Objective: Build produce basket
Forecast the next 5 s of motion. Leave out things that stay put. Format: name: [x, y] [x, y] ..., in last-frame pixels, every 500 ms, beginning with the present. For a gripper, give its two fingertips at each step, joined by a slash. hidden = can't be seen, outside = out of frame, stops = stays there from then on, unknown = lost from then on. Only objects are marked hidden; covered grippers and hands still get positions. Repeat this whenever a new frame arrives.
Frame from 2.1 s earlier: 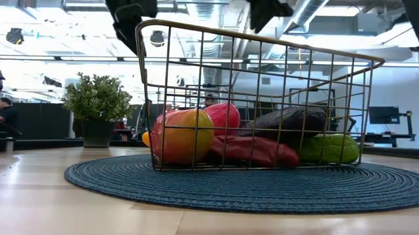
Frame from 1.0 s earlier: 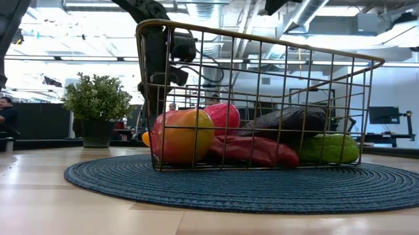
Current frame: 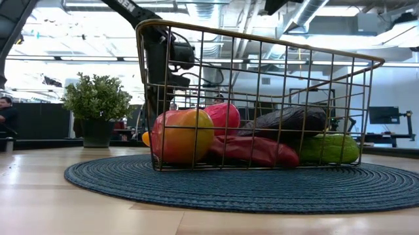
robot's left gripper: [162, 122]/[165, 123] [156, 145]/[160, 147] [165, 147]/[169, 149] [167, 147]/[167, 147] [164, 137]/[163, 138] [199, 113]/[198, 114] [196, 111]/[194, 113] [203, 111]/[204, 113] [194, 114]/[197, 115] [187, 133]/[187, 136] [193, 137]/[194, 139]
robot's right gripper: [266, 11]/[269, 15] [266, 10]/[269, 14] [265, 10]/[269, 14] [265, 10]/[269, 14] [265, 10]/[269, 14] [265, 8]/[268, 13] [266, 3]/[268, 9] [266, 0]/[267, 6] [265, 0]/[267, 6] outside/[266, 5] outside/[263, 4]

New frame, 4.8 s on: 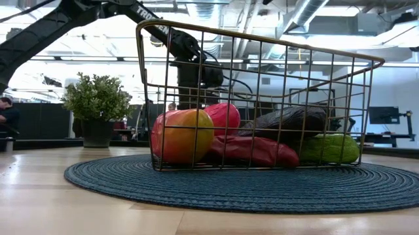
orange papaya: hidden hidden hidden [193, 101] [201, 59] [214, 13] [239, 30] [251, 86] [247, 105] [244, 111] [244, 112]
pink-red fruit: [220, 122] [220, 122] [220, 122] [220, 122] [220, 122] [220, 122] [220, 122] [220, 124] [214, 129] [211, 131] [210, 132]
robot's left gripper: [191, 137]/[191, 139] [194, 138]/[196, 139] [187, 136]/[189, 137] [188, 97]/[191, 95] [193, 63]/[195, 58] [192, 10]/outside [241, 15]/[249, 0] [231, 92]/[240, 86] [230, 97]/[248, 87] [215, 89]/[250, 62] [193, 24]/[217, 4]
robot's right gripper: outside/[263, 4] outside/[263, 4] outside/[265, 5] [265, 4]/[268, 9] [287, 14]/[287, 15] [311, 4]/[312, 4] [305, 4]/[305, 4] [301, 6]/[301, 6] [301, 5]/[301, 5] [300, 3]/[300, 3] outside

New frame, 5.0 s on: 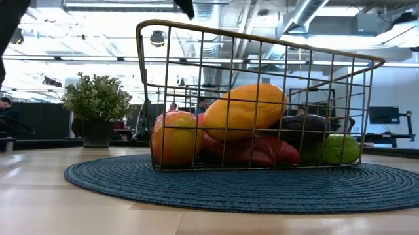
orange papaya: [244, 112] [244, 112] [244, 112] [244, 112] [244, 112] [239, 111] [221, 112] [217, 112] stops
gold wire basket: [254, 101] [254, 101] [254, 101] [254, 101] [254, 101] [251, 101] [241, 104] stops
red-yellow mango: [177, 138] [177, 138] [177, 138] [177, 138] [177, 138] [172, 138] [158, 138] stops
pink-red fruit: [210, 132] [210, 132] [210, 132] [210, 132] [210, 132] [200, 132] [175, 132] [171, 133] stops
robot's left gripper: [193, 24]/[217, 4] outside outside outside outside outside outside outside [88, 4]/outside [92, 25]/outside [101, 24]/[104, 5]
robot's right gripper: outside outside [318, 35]/[318, 36] [234, 59]/[234, 60] [191, 91]/[191, 91] [168, 91]/[168, 91] [176, 91]/[176, 91] [245, 31]/[245, 31] outside outside outside

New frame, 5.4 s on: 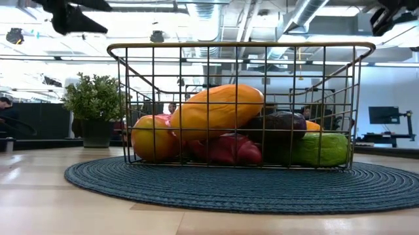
robot's left gripper: [108, 29]/[112, 11] [105, 50]/[107, 28] [99, 78]/[103, 56] [99, 81]/[100, 53] [102, 72]/[102, 41] [103, 54]/[90, 15] [104, 51]/[92, 9] [99, 64]/[88, 24] [102, 54]/[101, 53] [109, 52]/[109, 52] [114, 49]/[114, 49]
robot's right gripper: outside outside [347, 31]/[347, 31] [344, 32]/[343, 34] [343, 34]/[343, 34] [340, 44]/[340, 44] [340, 44]/[340, 44] [340, 44]/[340, 44] [339, 34]/[339, 34] [335, 45]/[335, 45] [325, 52]/[325, 52]

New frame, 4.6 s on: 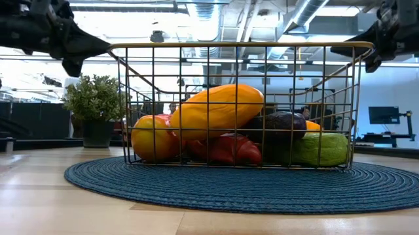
robot's left gripper: [112, 49]/[112, 49] [113, 50]/[113, 50] [110, 64]/[110, 64] [113, 74]/[113, 74] stops
robot's right gripper: [332, 47]/[332, 47] [326, 52]/[326, 52] [331, 74]/[331, 74] [328, 78]/[328, 78] [326, 74]/[326, 75] [324, 82]/[324, 83] stops

